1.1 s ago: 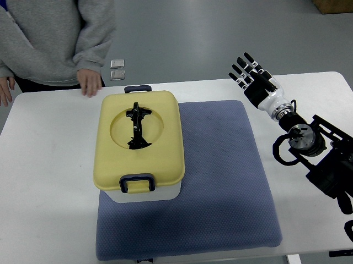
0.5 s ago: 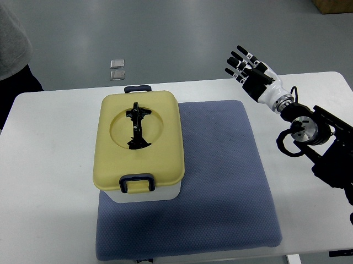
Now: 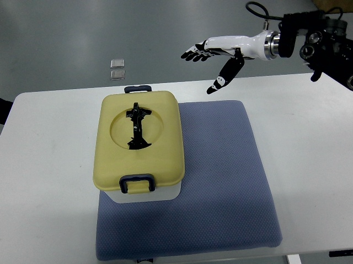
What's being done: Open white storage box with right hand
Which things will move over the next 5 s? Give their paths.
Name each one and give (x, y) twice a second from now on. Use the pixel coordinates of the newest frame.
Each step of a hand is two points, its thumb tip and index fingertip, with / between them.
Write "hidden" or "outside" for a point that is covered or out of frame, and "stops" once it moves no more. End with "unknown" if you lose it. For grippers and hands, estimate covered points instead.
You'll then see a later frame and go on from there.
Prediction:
yellow box lid with black handle: (139, 140) (139, 140) (139, 140) (139, 140) (139, 140) (139, 140) (133, 128) (183, 116) (249, 103) (248, 132) (235, 153)
white and black robot hand: (208, 92)/(186, 59) (181, 102)/(144, 74) (158, 111)/(110, 87) (153, 120)/(106, 96) (146, 124)/(103, 104) (143, 122)/(119, 119) (137, 102)/(117, 104) (190, 89)/(172, 91) (259, 78)/(243, 78) (257, 111)/(242, 111) (240, 135)/(221, 130)

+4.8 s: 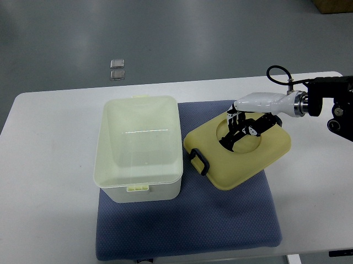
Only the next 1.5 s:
yellow box lid with black handle: (237, 150) (232, 158) stops
white and black robot hand: (245, 131)/(231, 131) (233, 142)/(206, 128) (247, 163)/(214, 131) (243, 83)/(238, 45)

